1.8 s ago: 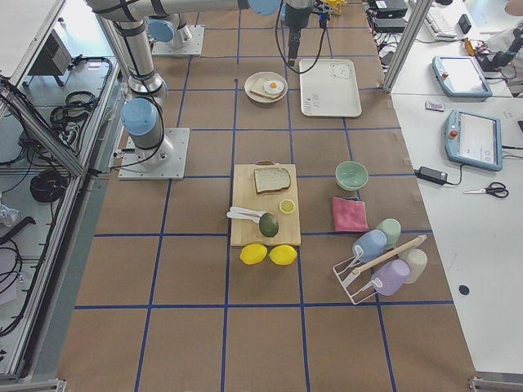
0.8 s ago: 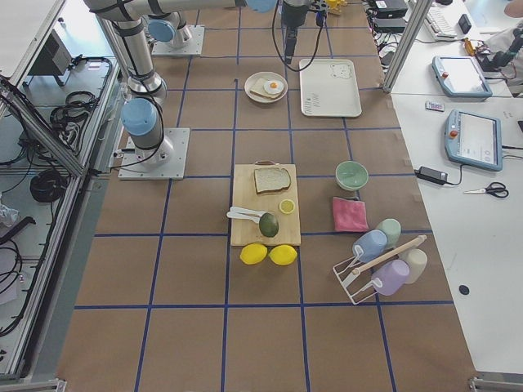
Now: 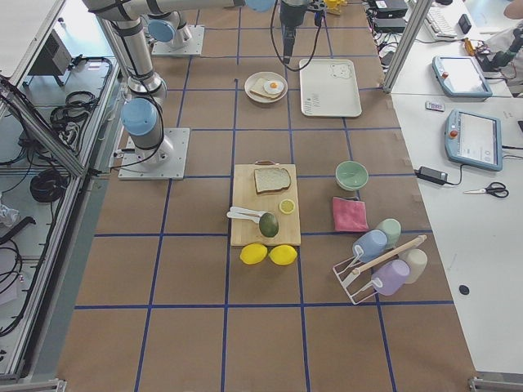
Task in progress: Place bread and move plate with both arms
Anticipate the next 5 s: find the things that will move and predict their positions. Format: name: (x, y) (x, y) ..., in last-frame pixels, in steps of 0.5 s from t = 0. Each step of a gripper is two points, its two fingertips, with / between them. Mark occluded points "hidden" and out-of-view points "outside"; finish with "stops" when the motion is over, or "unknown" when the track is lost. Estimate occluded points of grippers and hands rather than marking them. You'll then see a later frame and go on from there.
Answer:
robot's right gripper: (288, 47)/(286, 63) (286, 49)/(283, 65) (285, 53)/(282, 69) (286, 80)/(283, 94) (283, 112)/(278, 126) (280, 141)/(276, 152) (280, 157)/(274, 169) (281, 161)/(276, 173) (281, 165)/(276, 175) (280, 167)/(276, 176) (279, 172)/(277, 177)

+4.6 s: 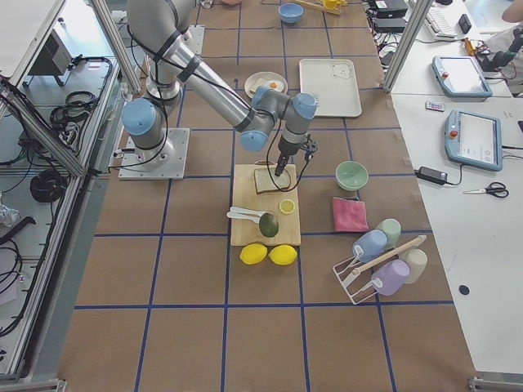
bread slice: (272, 180) (271, 181) (270, 182) (270, 183) (270, 183) (270, 183) (270, 183) (270, 183) (270, 182) (270, 179) (275, 157)
robot's right gripper: (280, 168)/(276, 176) (279, 173)/(277, 176) (276, 168)/(276, 169) (276, 163)/(276, 163) (275, 163)/(272, 169) (276, 166)/(272, 175) (277, 169)/(273, 177) (276, 170)/(273, 177) (274, 173)/(274, 174) (274, 170)/(274, 170) (278, 155)/(278, 155)

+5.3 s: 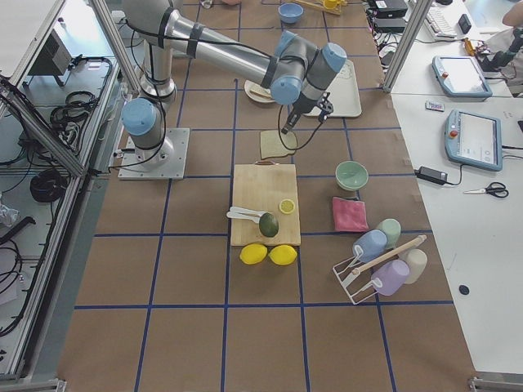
bread slice: (278, 144) (273, 109) (270, 85) stops
robot's left gripper: outside outside outside outside outside outside outside outside/(275, 6) (270, 29)/(274, 38) (263, 52)/(267, 62) (263, 63)/(266, 73)
robot's right gripper: (283, 132)/(283, 133) (282, 93)/(282, 93) (278, 75)/(277, 75) (274, 73)/(273, 73) (276, 73)/(275, 73) (283, 65)/(273, 72) (293, 57)/(284, 70) (288, 58)/(285, 72) stops

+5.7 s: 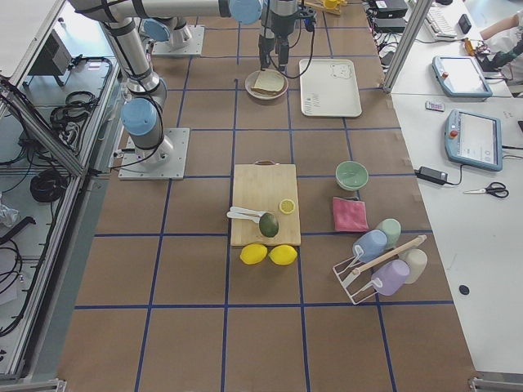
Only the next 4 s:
bread slice: (269, 81) (277, 73) (285, 65) (297, 63) (312, 69) (328, 75) (327, 78) (326, 80) (325, 82)
round cream plate: (266, 84) (275, 76) (283, 67) (295, 66) (311, 72) (327, 78) (326, 80) (325, 82) (324, 85)
robot's left gripper: (264, 71)/(265, 72) (268, 66)/(268, 67) (276, 54)/(276, 55) (300, 42)/(300, 42) (319, 51)/(319, 51) (320, 65)/(320, 65) (319, 66)/(320, 67) (311, 43)/(317, 47) (289, 11)/(294, 17)

